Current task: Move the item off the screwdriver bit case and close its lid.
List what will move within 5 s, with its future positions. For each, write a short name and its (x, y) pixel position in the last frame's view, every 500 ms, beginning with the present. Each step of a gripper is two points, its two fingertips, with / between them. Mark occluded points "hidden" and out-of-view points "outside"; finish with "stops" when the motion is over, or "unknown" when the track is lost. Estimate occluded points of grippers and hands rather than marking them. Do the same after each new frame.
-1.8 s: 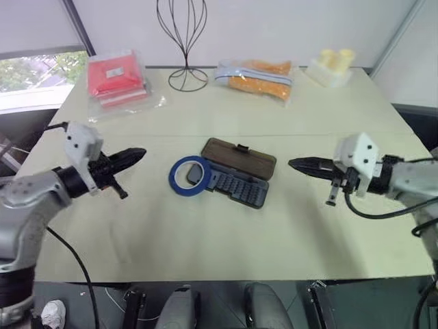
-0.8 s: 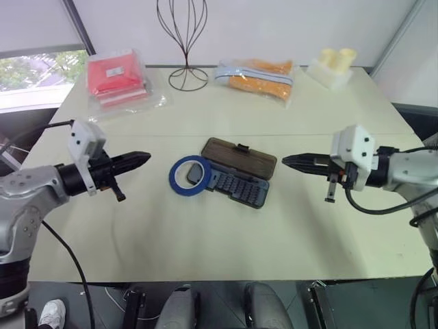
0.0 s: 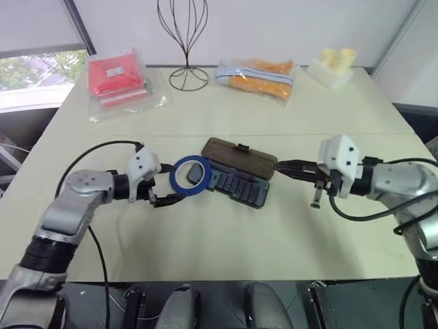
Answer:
blue tape roll: (190, 175) (189, 174) (189, 173) (168, 168) (77, 179) (33, 190) stops
screwdriver bit case with tinted lid: (233, 173) (234, 172) (236, 171) (236, 171) (236, 171) (236, 171) (236, 171) (236, 171) (237, 171) (243, 176) (249, 192)
left gripper: (188, 195)/(176, 168) (191, 194)/(184, 174) (195, 192)/(192, 181) (184, 181)/(178, 174) (102, 177)/(94, 172) (75, 170)/(31, 168) (138, 158)/(97, 149) (183, 162)/(163, 147) (188, 163)/(167, 147) stops
right gripper: (274, 168)/(274, 164) (273, 169)/(274, 165) (273, 169)/(274, 166) (273, 169)/(273, 166) (262, 170)/(263, 167) (256, 171)/(258, 167) (258, 163)/(263, 151) (239, 145)/(268, 130) (261, 156)/(277, 148) (272, 162)/(280, 159) (268, 168)/(274, 166)

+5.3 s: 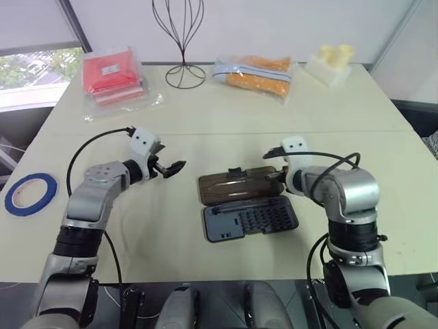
screwdriver bit case with tinted lid: (247, 203) (249, 210) (252, 218) (252, 223) (253, 228) stops
left gripper: (186, 161)/(166, 146) (186, 162)/(166, 147) (187, 162)/(166, 147) (187, 163)/(167, 147) (188, 163)/(168, 147) (188, 163)/(168, 147) (190, 164)/(169, 147) (212, 192)/(201, 174) (211, 237)/(210, 233) (228, 253)/(227, 250) (231, 252)/(230, 249)
right gripper: (266, 177)/(272, 175) (269, 183)/(275, 181) (275, 190)/(280, 188) (279, 194)/(284, 193) (283, 198)/(288, 197) (281, 199)/(287, 197) (272, 196)/(298, 186) (269, 165)/(302, 152) (261, 164)/(287, 146) (264, 178)/(282, 154) (257, 189)/(272, 163)

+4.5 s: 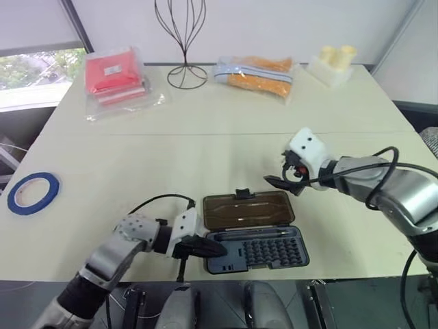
screwdriver bit case with tinted lid: (253, 230) (253, 230) (253, 230) (253, 230) (252, 229) (250, 226) (243, 209) (237, 197) stops
left gripper: (228, 253)/(227, 250) (231, 252)/(230, 249) (233, 251)/(232, 248) (233, 251)/(232, 248) (232, 249)/(232, 246) (225, 246)/(225, 244) (196, 233)/(196, 231) (175, 189)/(175, 187) (182, 173)/(181, 171) (200, 174)/(199, 172) (208, 177)/(207, 175)
right gripper: (264, 178)/(282, 154) (257, 189)/(272, 163) (253, 198)/(263, 170) (254, 198)/(260, 176) (253, 195)/(258, 188) (256, 193)/(257, 189) (254, 178)/(254, 174) (252, 165)/(253, 162) (250, 167)/(253, 155) (248, 174)/(255, 147) (263, 182)/(272, 147)

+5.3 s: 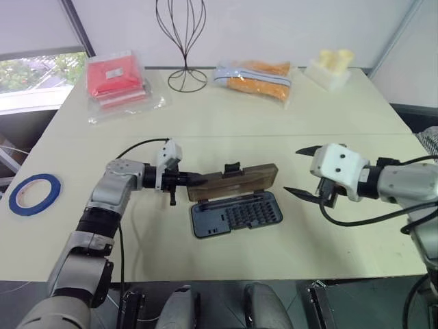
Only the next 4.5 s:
screwdriver bit case with tinted lid: (235, 200) (237, 210) (238, 214) (238, 214) (238, 214) (238, 214) (237, 212) stops
left gripper: (208, 181)/(207, 178) (216, 205)/(215, 202) (221, 205)/(220, 203) (221, 198)/(220, 195) (224, 186)/(224, 184) (233, 186)/(233, 184) (238, 192)/(237, 190) (233, 188)/(232, 186) (228, 178)/(227, 176) (214, 165)/(214, 163)
right gripper: (283, 187)/(295, 152) (286, 189)/(299, 155) (276, 190)/(288, 154) (260, 202)/(270, 173) (255, 219)/(257, 212) (239, 231)/(239, 228) (234, 230)/(234, 227) (239, 227)/(240, 224) (251, 224)/(251, 221) (268, 217)/(269, 214)

